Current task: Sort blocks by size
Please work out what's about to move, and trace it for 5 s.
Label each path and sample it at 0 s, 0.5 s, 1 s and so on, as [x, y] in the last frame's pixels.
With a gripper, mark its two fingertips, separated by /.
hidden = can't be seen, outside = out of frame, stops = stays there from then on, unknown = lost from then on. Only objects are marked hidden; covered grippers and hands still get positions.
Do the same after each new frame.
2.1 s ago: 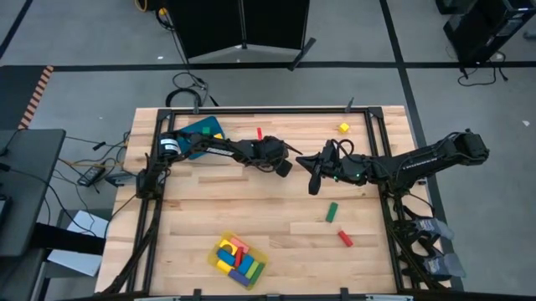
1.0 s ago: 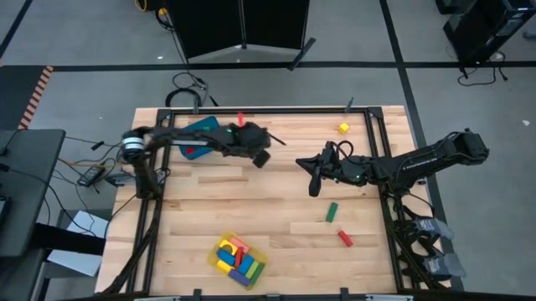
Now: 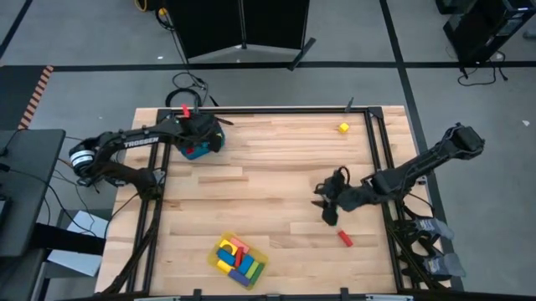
long green block: hidden hidden hidden hidden hidden hidden [283, 236] [244, 257] [236, 268] stops
robot's left gripper: [195, 132]/[210, 138] [234, 141]/[245, 152] [245, 158]/[253, 172] [245, 162]/[253, 177] [245, 162]/[253, 177] [244, 163]/[252, 178] [238, 163]/[245, 179] [229, 171]/[236, 190] [227, 175]/[234, 193] [236, 183]/[243, 202] [248, 177]/[256, 194]
robot's right gripper: [311, 202]/[314, 193] [329, 223]/[326, 209] [334, 220]/[326, 207] [330, 219]/[323, 208] [336, 221]/[327, 210] [332, 220]/[329, 215] [285, 236]/[282, 230] [240, 262]/[237, 255] [244, 260]/[239, 240] [299, 223]/[301, 208] [343, 226]/[349, 214]

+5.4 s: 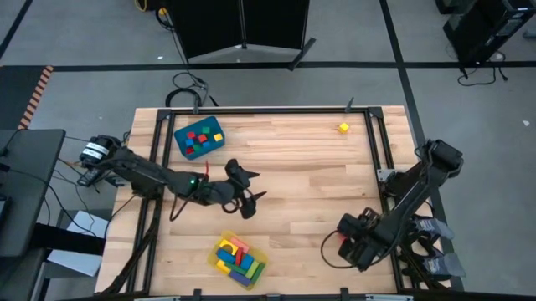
long red block: [345, 238] [327, 237] [294, 234] [263, 239] [250, 263] [256, 264] stops
robot's left gripper: [259, 174]/[266, 192] [260, 172]/[267, 189] [245, 155]/[253, 173] [232, 146]/[241, 164] [230, 145]/[240, 161] [230, 146]/[240, 163] [239, 154]/[248, 170] [240, 156]/[249, 173] [240, 158]/[249, 174] stops
robot's right gripper: [346, 241]/[355, 228] [342, 244]/[351, 231] [316, 238]/[318, 235] [259, 240]/[259, 236] [246, 270]/[243, 261] [259, 219]/[260, 211] [321, 148]/[321, 148] [343, 128]/[344, 128] [347, 129]/[347, 129] [348, 129]/[349, 129] [351, 123]/[351, 123]

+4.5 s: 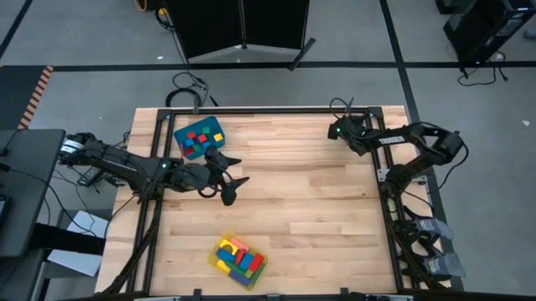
small yellow cube: hidden hidden hidden hidden [332, 122] [333, 122] [330, 125] [315, 135] [307, 145] hidden [270, 165]
robot's right gripper: [348, 129]/[349, 129] [351, 123]/[351, 123] [332, 123]/[332, 123] [339, 117]/[339, 117] [339, 113]/[339, 113] [333, 115]/[333, 115] [335, 118]/[335, 118] [314, 132]/[314, 132] [312, 139]/[313, 139] [276, 162]/[276, 162] [273, 156]/[274, 156]

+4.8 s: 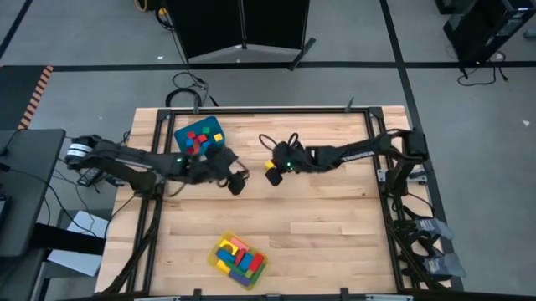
small yellow cube: [270, 165] [270, 165] [270, 165] hidden hidden [205, 146] [200, 140] [198, 134] stops
robot's left gripper: [238, 157]/[248, 170] [250, 160]/[259, 171] [263, 158]/[274, 173] [268, 160]/[275, 169] [256, 152]/[260, 157] [214, 148]/[219, 152] [195, 137]/[203, 139] [203, 134]/[213, 141] [215, 160]/[215, 160] [211, 170]/[211, 170] [206, 174]/[206, 174]
robot's right gripper: [271, 161]/[272, 161] [285, 152]/[286, 152] [293, 159]/[294, 159] [293, 165]/[294, 164] [293, 168]/[294, 168] [294, 174]/[295, 173] [294, 176]/[294, 175] [301, 186]/[301, 186] [312, 191]/[312, 191] [313, 180]/[313, 180] [319, 183]/[319, 183]

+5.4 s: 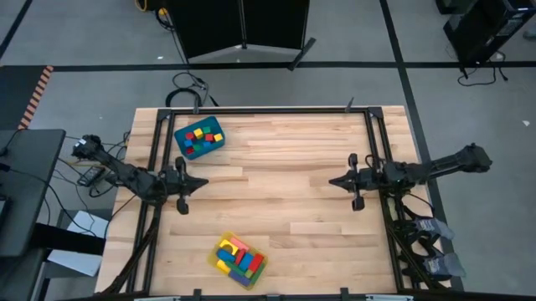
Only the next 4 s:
robot's left gripper: [208, 182]/[208, 182] [209, 188]/[209, 188] [209, 192]/[209, 192] [212, 175]/[212, 176] [210, 164]/[211, 165] stops

